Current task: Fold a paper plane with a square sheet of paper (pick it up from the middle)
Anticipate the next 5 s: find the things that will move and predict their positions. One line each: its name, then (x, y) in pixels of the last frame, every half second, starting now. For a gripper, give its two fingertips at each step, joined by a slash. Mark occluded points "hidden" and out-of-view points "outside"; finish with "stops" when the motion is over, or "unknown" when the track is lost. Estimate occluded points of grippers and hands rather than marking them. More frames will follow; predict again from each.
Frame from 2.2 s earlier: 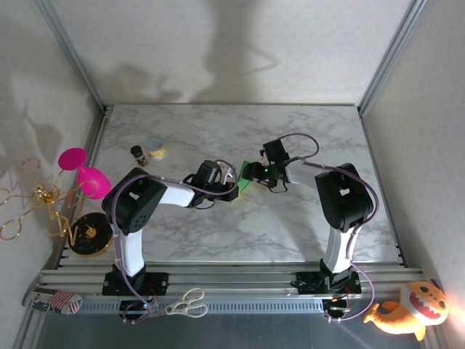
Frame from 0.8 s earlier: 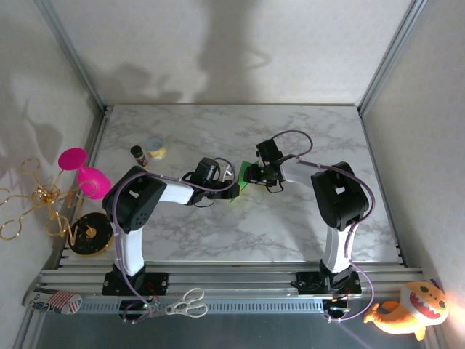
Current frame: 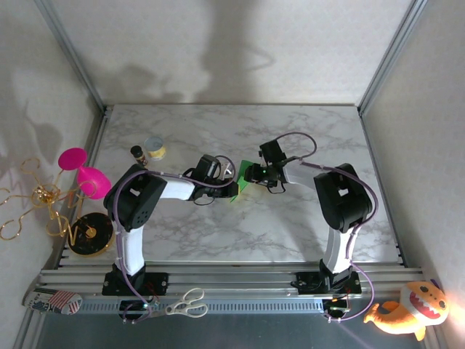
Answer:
robot's left gripper: (239, 192)/(239, 192) (239, 192)/(239, 192) (239, 192)/(239, 192) (239, 192)/(239, 192) (239, 192)/(239, 192) (239, 192)/(239, 192) (239, 192)/(239, 192) (238, 191)/(240, 191) (235, 194)/(237, 194) (229, 192)/(233, 191) (240, 186)/(242, 186)
robot's right gripper: (248, 178)/(258, 181) (243, 175)/(246, 176) (241, 182)/(243, 183) stops

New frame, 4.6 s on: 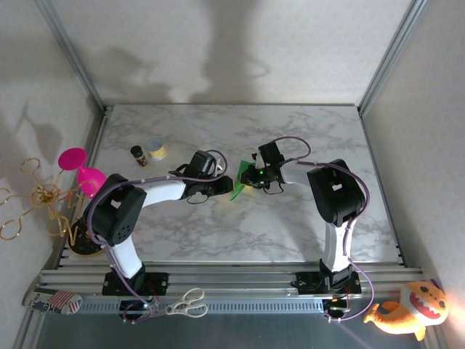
robot's left gripper: (229, 188)/(233, 187) (240, 189)/(242, 188) (240, 192)/(242, 191) (241, 194)/(242, 193) (242, 196)/(243, 195) (241, 196)/(242, 196) (240, 203)/(241, 203) (240, 195)/(241, 195) (239, 198)/(239, 198) (238, 202)/(238, 202) (235, 196)/(235, 196)

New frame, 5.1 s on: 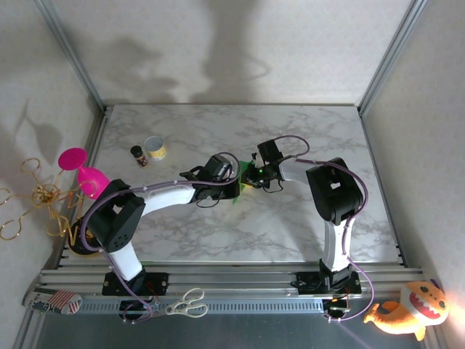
robot's right gripper: (243, 183)/(245, 184) (242, 183)/(245, 184) (243, 171)/(246, 172) (244, 172)/(247, 173) (244, 172)/(247, 173) (244, 170)/(246, 170) (246, 176)/(248, 176) (271, 157)/(272, 158) (250, 165)/(251, 166) (247, 173)/(248, 173) (248, 173)/(248, 173)

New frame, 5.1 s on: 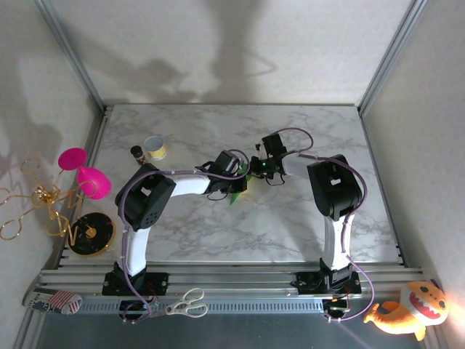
green paper plane: (242, 178) (242, 178) (242, 178) (242, 178) (242, 178) (242, 178) (242, 178) (231, 175) (214, 171) (218, 177) (226, 182)
robot's left gripper: (245, 187)/(245, 187) (235, 203)/(235, 203) (223, 201)/(227, 201) (174, 170)/(197, 162) (165, 178)/(186, 167) (167, 180)/(189, 169) (168, 180)/(189, 170) (165, 182)/(186, 171) (164, 181)/(180, 167) (185, 186)/(195, 175) (204, 189)/(213, 179)
robot's right gripper: (248, 173)/(248, 173) (248, 173)/(248, 173) (244, 170)/(246, 171) (235, 162)/(247, 162) (233, 172)/(245, 173) (238, 172)/(247, 173) (239, 173)/(244, 174) (237, 167)/(237, 167) (220, 164)/(221, 164) (225, 172)/(226, 173) (230, 176)/(232, 177)

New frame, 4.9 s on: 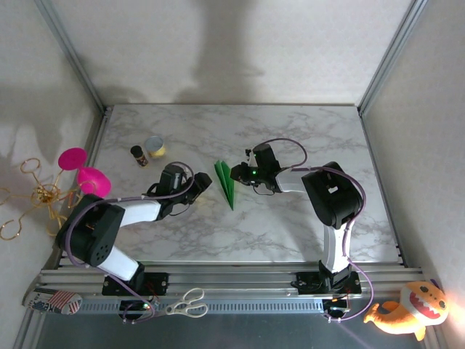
robot's left gripper: (201, 190)/(210, 181) (212, 185)/(219, 178) (214, 183)/(219, 179) (215, 182)/(216, 181) (214, 174)/(214, 174) (212, 178)/(212, 178) (210, 183)/(210, 183) (207, 179)/(211, 175) (217, 184)/(221, 181) (221, 187)/(226, 184) (223, 193)/(229, 189)
robot's right gripper: (230, 175)/(232, 176) (231, 178)/(232, 178) (231, 178)/(232, 179) (232, 180)/(232, 180) (235, 175)/(235, 175) (237, 178)/(238, 178) stops

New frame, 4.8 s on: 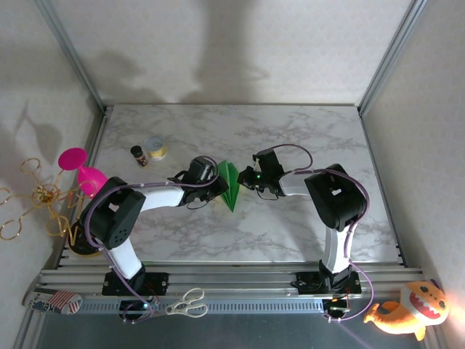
robot's right gripper: (238, 180)/(238, 180) (238, 180)/(238, 180) (238, 180)/(238, 180) (236, 178)/(236, 179) (236, 178)/(236, 178) (236, 178)/(236, 178) (235, 176)/(238, 178) (237, 172)/(242, 174) (240, 169)/(245, 172) (245, 169)/(252, 173) (254, 169)/(263, 174)

